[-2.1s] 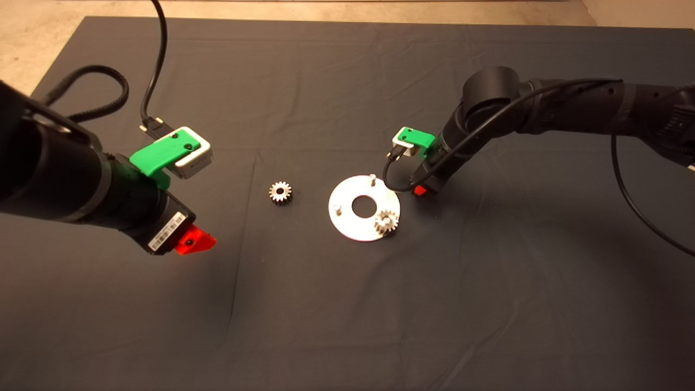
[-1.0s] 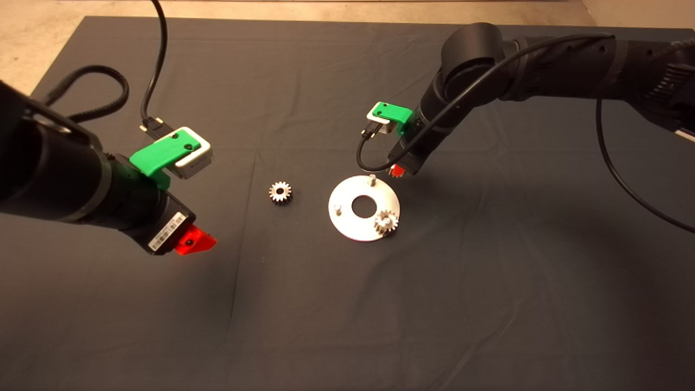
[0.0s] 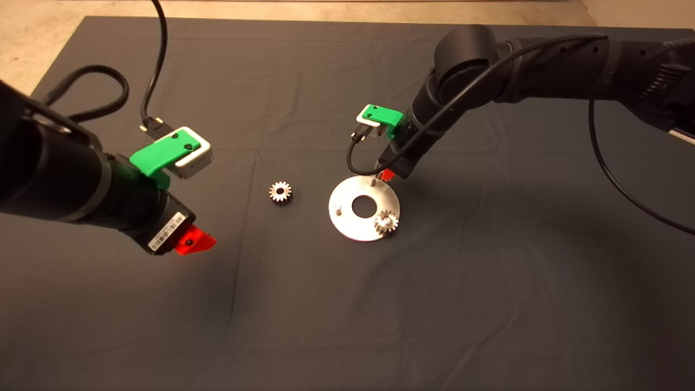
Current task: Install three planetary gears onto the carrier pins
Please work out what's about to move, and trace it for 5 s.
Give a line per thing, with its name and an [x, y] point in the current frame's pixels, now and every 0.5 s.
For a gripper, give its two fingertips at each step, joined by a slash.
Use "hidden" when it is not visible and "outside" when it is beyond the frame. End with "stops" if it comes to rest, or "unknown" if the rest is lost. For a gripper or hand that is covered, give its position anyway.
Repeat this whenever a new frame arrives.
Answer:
robot's right gripper: [389, 175]/[397, 165] [387, 179]/[394, 168] [383, 178]/[390, 168] [381, 179]/[388, 169] [379, 186]/[386, 176] [380, 183]/[387, 172] [379, 182]/[387, 172] [379, 180]/[386, 170] [379, 176]/[386, 165] stops

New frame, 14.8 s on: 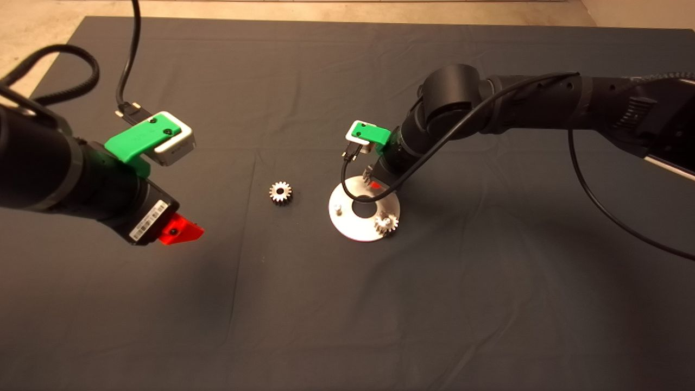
robot's left gripper: [143, 193]/[197, 230] [143, 193]/[197, 230] [142, 191]/[197, 228] [142, 190]/[197, 228] [142, 189]/[197, 227] [142, 189]/[196, 227] [142, 189]/[197, 227] [141, 189]/[196, 226] [142, 188]/[197, 226] [182, 183]/[231, 227] [242, 175]/[282, 227]
robot's right gripper: [380, 182]/[386, 171] [380, 182]/[386, 171] [380, 182]/[386, 171] [380, 183]/[387, 171] [379, 184]/[387, 170] [382, 188]/[390, 172] [381, 191]/[392, 172] [393, 186]/[404, 164] [429, 203]/[436, 179] [480, 236]/[480, 207] [540, 283]/[531, 246]

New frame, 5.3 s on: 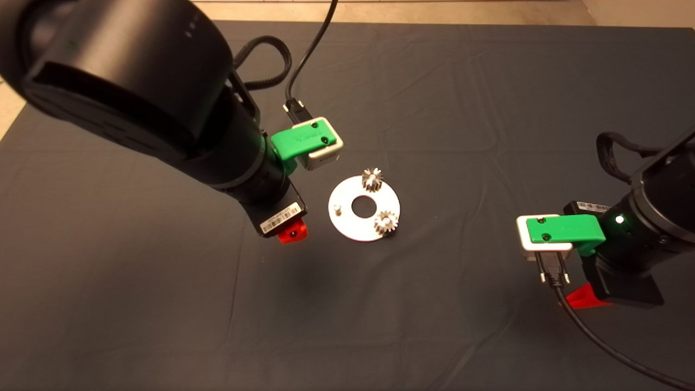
robot's left gripper: [267, 177]/[303, 231] [273, 205]/[306, 255] [278, 190]/[308, 235] [285, 171]/[312, 211] [282, 175]/[308, 213] [280, 175]/[305, 213] [273, 168]/[296, 205] [272, 175]/[294, 212] [271, 179]/[292, 215] stops
robot's right gripper: [568, 300]/[556, 260] [587, 315]/[572, 272] [612, 324]/[594, 279] [621, 330]/[602, 284] [622, 330]/[603, 284] [622, 331]/[603, 284] [623, 331]/[603, 285] [621, 331]/[602, 285] stops

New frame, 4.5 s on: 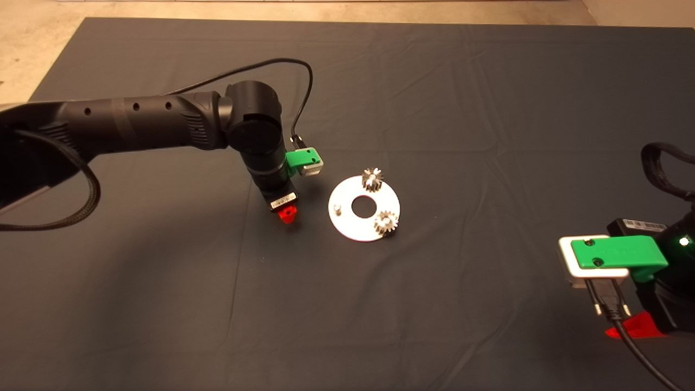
robot's left gripper: [269, 182]/[291, 218] [267, 180]/[288, 215] [264, 178]/[287, 213] [266, 179]/[287, 211] [268, 180]/[287, 209] [269, 182]/[286, 207] [272, 183]/[288, 207] [273, 184]/[287, 205] [274, 186]/[285, 203] stops

